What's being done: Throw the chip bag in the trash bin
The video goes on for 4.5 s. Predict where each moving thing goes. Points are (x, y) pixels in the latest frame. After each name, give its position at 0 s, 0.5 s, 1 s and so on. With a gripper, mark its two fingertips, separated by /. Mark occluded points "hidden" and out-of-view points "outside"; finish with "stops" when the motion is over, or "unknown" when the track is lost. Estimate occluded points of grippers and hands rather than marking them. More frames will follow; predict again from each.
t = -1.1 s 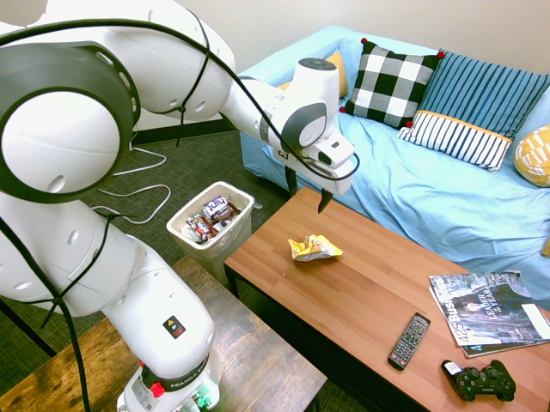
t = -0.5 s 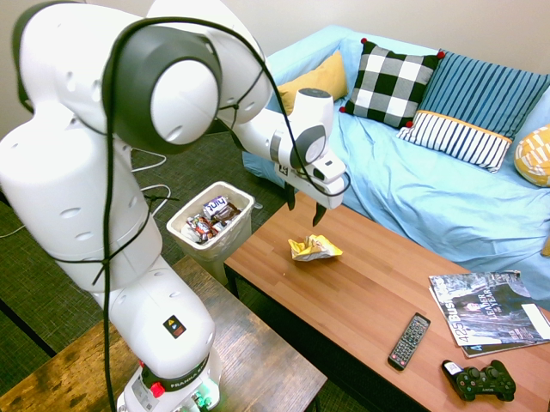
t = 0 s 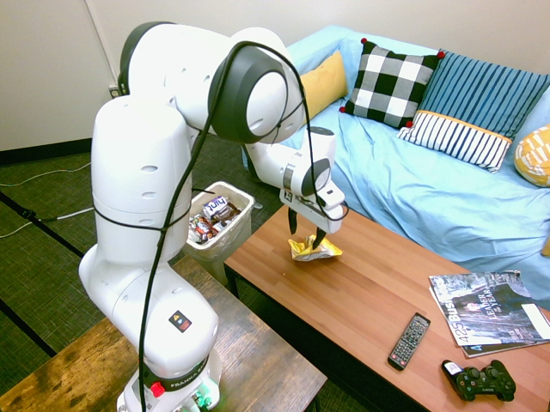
crumpled yellow chip bag: (315, 248) (311, 250) (312, 251) (313, 250) (313, 245) (286, 210) (245, 182) (215, 184) (213, 200) (216, 210)
gripper: (315, 246)/(295, 232) (320, 258)/(301, 245) (320, 259)/(302, 245) (314, 255)/(303, 246) (312, 250)/(306, 246) (287, 214)/(287, 214) (233, 174)/(233, 174) (209, 189)/(209, 189) (209, 194)/(208, 194) (212, 195)/(203, 195)

